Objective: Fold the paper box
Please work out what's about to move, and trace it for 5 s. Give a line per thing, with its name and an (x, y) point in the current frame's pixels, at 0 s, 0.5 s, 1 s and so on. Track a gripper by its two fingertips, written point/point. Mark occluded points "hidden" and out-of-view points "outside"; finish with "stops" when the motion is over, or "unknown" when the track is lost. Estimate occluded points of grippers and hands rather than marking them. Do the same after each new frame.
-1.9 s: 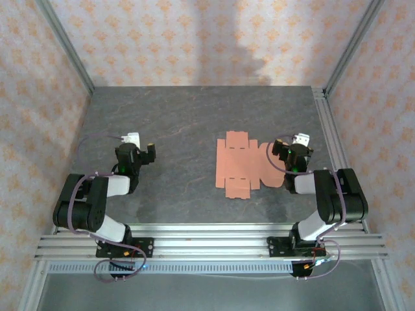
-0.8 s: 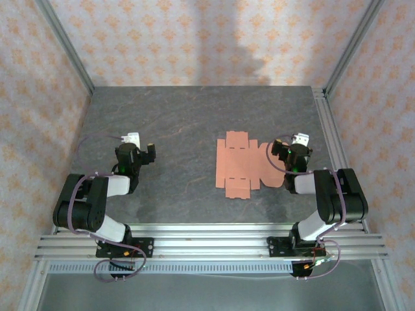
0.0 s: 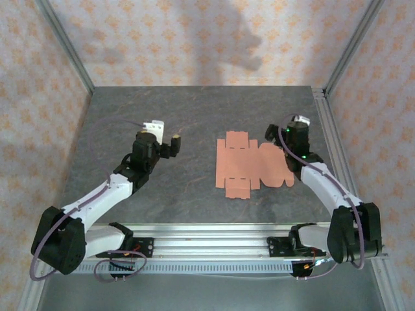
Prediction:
salmon pink paper box: (251, 165) (251, 165) (240, 159) (235, 156) (235, 156) (236, 155) (233, 155) (229, 156) stops
robot's left gripper: (151, 132)/(175, 136) (159, 146)/(182, 148) (159, 149)/(182, 150) (174, 145)/(195, 145) (217, 164)/(227, 165) (215, 171)/(226, 170) (207, 159)/(220, 157) (200, 155)/(215, 153) (200, 167)/(214, 164) (198, 156)/(211, 151) (196, 146)/(210, 141)
robot's right gripper: (274, 128)/(295, 137) (245, 153)/(265, 160) (233, 150)/(250, 161) (239, 145)/(256, 156) (254, 145)/(272, 154) (254, 150)/(272, 159) (248, 164)/(265, 173) (244, 150)/(262, 158) (230, 128)/(247, 134) (234, 138)/(251, 143) (244, 153)/(263, 158)

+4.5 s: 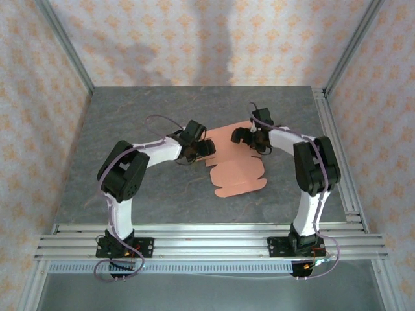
salmon pink paper box: (231, 156) (230, 158) (228, 160) (227, 161) (227, 161) (226, 161) (225, 161) (224, 161) stops
robot's left gripper: (198, 155)/(211, 150) (196, 145)/(210, 141) (196, 143)/(215, 138) (211, 175)/(229, 171) (202, 167)/(220, 163) (195, 158)/(214, 155) (217, 155)/(229, 153) (219, 161)/(225, 160) stops
robot's right gripper: (235, 140)/(252, 145) (245, 152)/(264, 158) (237, 132)/(254, 137) (229, 128)/(245, 134) (236, 136)/(254, 141) (244, 154)/(263, 160) (262, 143)/(281, 151) (257, 145)/(275, 152) (249, 148)/(259, 152) (248, 151)/(250, 151) (252, 150)/(252, 150)

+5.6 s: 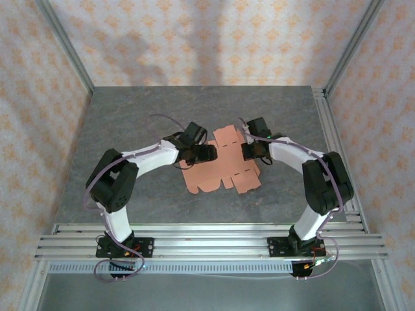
salmon pink paper box: (221, 161) (222, 159) (222, 159) (220, 162) (218, 165) (217, 167) (219, 170) (220, 170) (218, 167) stops
robot's left gripper: (199, 158)/(214, 155) (171, 152)/(190, 142) (172, 150)/(192, 142) (182, 129)/(202, 123) (215, 118)/(228, 116) (222, 127)/(232, 125) (222, 138)/(232, 137) (222, 142)/(231, 140) (221, 142)/(232, 139) (217, 129)/(231, 127) (220, 125)/(235, 124)
robot's right gripper: (249, 151)/(249, 151) (247, 145)/(247, 145) (246, 144)/(246, 144) (245, 147)/(245, 147) (240, 148)/(240, 148) (239, 150)/(240, 150) (241, 152)/(241, 152) (241, 151)/(241, 151) (242, 150)/(242, 150) (239, 145)/(239, 145) (238, 150)/(238, 150)

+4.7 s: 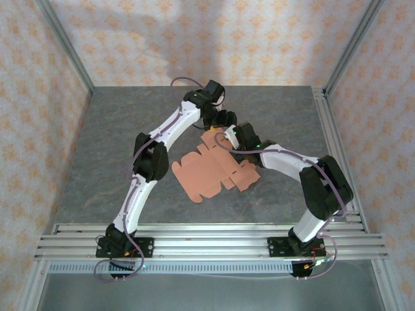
salmon pink paper box: (215, 164) (216, 168) (217, 172) (218, 174) (219, 175) (219, 176) (218, 174) (217, 172) (216, 171) (217, 165) (219, 165)
robot's left gripper: (218, 128)/(233, 125) (218, 126)/(233, 125) (224, 126)/(236, 127) (222, 135)/(233, 136) (221, 144)/(229, 143) (221, 145)/(228, 144) (224, 143)/(226, 142) (226, 144)/(228, 143) (225, 144)/(229, 143) (203, 141)/(223, 135) (180, 136)/(201, 129)
robot's right gripper: (238, 147)/(238, 147) (238, 150)/(238, 150) (238, 152)/(238, 152) (238, 153)/(238, 153) (238, 152)/(238, 152) (237, 152)/(237, 152) (237, 152)/(237, 152) (236, 151)/(236, 151) (236, 151)/(236, 151) (232, 142)/(232, 142) (241, 151)/(241, 151)

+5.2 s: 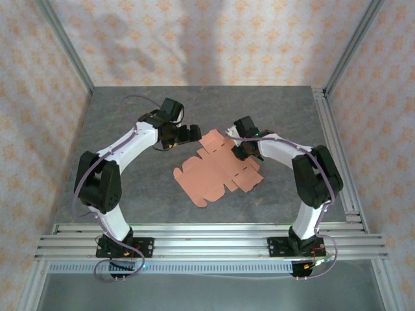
robot's left gripper: (176, 142)/(197, 137) (175, 143)/(196, 139) (173, 143)/(194, 139) (181, 137)/(199, 133) (193, 145)/(207, 143) (199, 147)/(211, 145) (210, 150)/(220, 151) (213, 159)/(223, 159) (209, 149)/(224, 152) (180, 132)/(199, 131) (161, 122)/(181, 117)
robot's right gripper: (239, 152)/(243, 149) (241, 158)/(251, 152) (245, 158)/(245, 158) (245, 152)/(245, 152) (244, 153)/(244, 153) (244, 153)/(244, 153) (244, 154)/(244, 154) (245, 155)/(245, 155) (247, 153)/(247, 153) (246, 151)/(246, 150) (247, 148)/(247, 148)

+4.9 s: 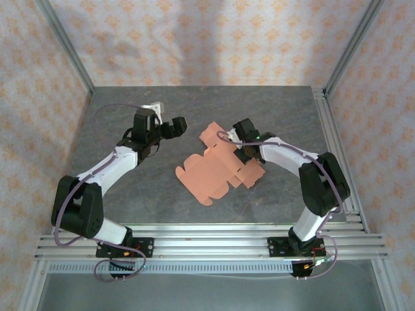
robot's left gripper: (164, 125)/(184, 121) (157, 128)/(176, 121) (158, 131)/(176, 122) (162, 128)/(179, 120) (179, 123)/(189, 120) (187, 131)/(195, 129) (189, 137)/(197, 137) (193, 136)/(202, 138) (193, 142)/(202, 143) (194, 144)/(202, 146) (198, 144)/(205, 146)
robot's right gripper: (245, 150)/(246, 150) (244, 139)/(244, 139) (236, 137)/(236, 137) (235, 138)/(235, 138) (236, 140)/(236, 140) (235, 142)/(235, 142) (235, 142)/(235, 142) (235, 141)/(235, 141) (234, 141)/(234, 141) stops

